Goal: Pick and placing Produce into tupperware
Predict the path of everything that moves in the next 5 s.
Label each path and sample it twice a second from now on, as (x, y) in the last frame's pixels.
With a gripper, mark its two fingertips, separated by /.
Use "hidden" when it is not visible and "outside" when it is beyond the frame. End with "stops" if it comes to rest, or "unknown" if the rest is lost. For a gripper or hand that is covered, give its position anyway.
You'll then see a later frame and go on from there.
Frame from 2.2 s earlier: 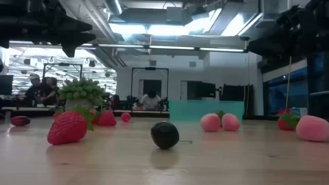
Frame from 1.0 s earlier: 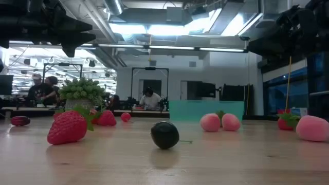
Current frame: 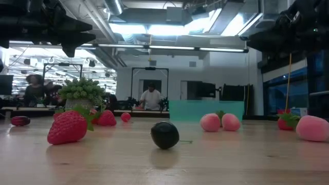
robot's left gripper: (97, 38)/(93, 30) (97, 38)/(93, 30) (97, 38)/(93, 30) (97, 38)/(93, 30) (97, 38)/(93, 30) (97, 38)/(93, 30) (97, 35)/(93, 27) (97, 37)/(95, 29) (98, 38)/(96, 28) (108, 26)/(105, 14) (122, 48)/(122, 40)
robot's right gripper: (248, 37)/(246, 42) (251, 16)/(248, 22) (245, 0)/(243, 7) (227, 15)/(227, 20) (222, 32)/(222, 37) (219, 38)/(218, 47) (219, 38)/(218, 47) (219, 38)/(218, 47) (220, 38)/(219, 48) (276, 54)/(273, 72) (291, 71)/(298, 85)

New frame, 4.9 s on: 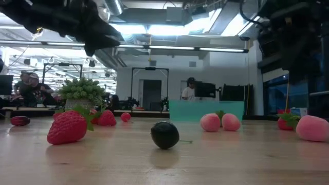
red strawberry with green leaves: (287, 122) (287, 122) (285, 122) (283, 122) (282, 122) (281, 122) (281, 122) (281, 122) (281, 122) (258, 113) (229, 101)
robot's right gripper: (288, 69)/(294, 84) (290, 99)/(297, 105) (275, 112)/(285, 117) (269, 102)/(278, 104) (272, 105)/(280, 106) (269, 103)/(276, 106) (272, 112)/(281, 113) (278, 124)/(288, 123) (277, 128)/(285, 126) (271, 121)/(274, 121) (203, 66)/(206, 68)

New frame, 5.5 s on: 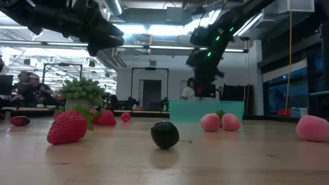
robot's right gripper: (193, 92)/(197, 93) (180, 107)/(185, 108) (175, 113)/(180, 114) (175, 100)/(182, 102) (176, 46)/(181, 51) (156, 51)/(160, 57) (145, 74)/(150, 79) (132, 106)/(139, 108) (126, 121)/(134, 120) (126, 124)/(131, 123) (128, 124)/(130, 124)

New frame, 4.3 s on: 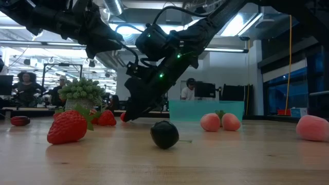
red cherry: (125, 117) (126, 117) (124, 116) (126, 104) (143, 71) (171, 55) (184, 65) hidden hidden hidden hidden
robot's left gripper: (122, 48)/(122, 39) (122, 47)/(123, 39) (122, 48)/(122, 39) (117, 42)/(117, 33) (112, 56)/(113, 49) (111, 66)/(111, 60) stops
robot's right gripper: (125, 121)/(132, 120) (127, 124)/(131, 123) (130, 124)/(130, 124) (132, 108)/(132, 108) (148, 69)/(148, 69) (181, 51)/(181, 51) (200, 81)/(200, 81) (210, 108)/(210, 108) (210, 114)/(210, 114) (209, 114)/(211, 114) (203, 83)/(205, 84)

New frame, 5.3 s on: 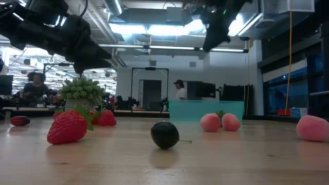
small red strawberry: (59, 117) (59, 117) (59, 117) (59, 117) (57, 117) (56, 117) (56, 116) (103, 90) (150, 78) (176, 87) (188, 94)
robot's left gripper: (111, 66)/(111, 58) (84, 79)/(90, 76) (53, 99)/(64, 100) (54, 107)/(66, 109) (57, 110)/(68, 112) (67, 111)/(71, 112) (68, 112)/(68, 112) (107, 83)/(107, 83) (162, 60)/(162, 60) (185, 72)/(185, 72) (195, 92)/(195, 92)
robot's right gripper: (204, 49)/(206, 50) (217, 31)/(219, 33) (222, 34)/(223, 36) (222, 34)/(223, 36) (222, 34)/(223, 36) (222, 34)/(223, 36) (222, 34)/(223, 36) (221, 33)/(221, 35) (217, 32)/(218, 33) stops

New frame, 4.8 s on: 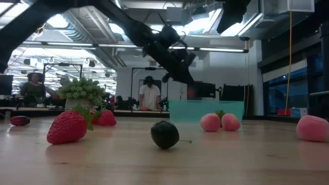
small red strawberry: (191, 92) (184, 97) hidden hidden hidden hidden hidden hidden hidden hidden hidden
robot's left gripper: (195, 85)/(195, 85) (188, 92)/(188, 92) (186, 102)/(186, 102) (184, 109)/(184, 109) (184, 108)/(185, 108) (187, 94)/(191, 91) (162, 64)/(165, 60) (132, 23)/(133, 18) (79, 41)/(81, 36) (15, 81)/(17, 79) (4, 106)/(6, 104)

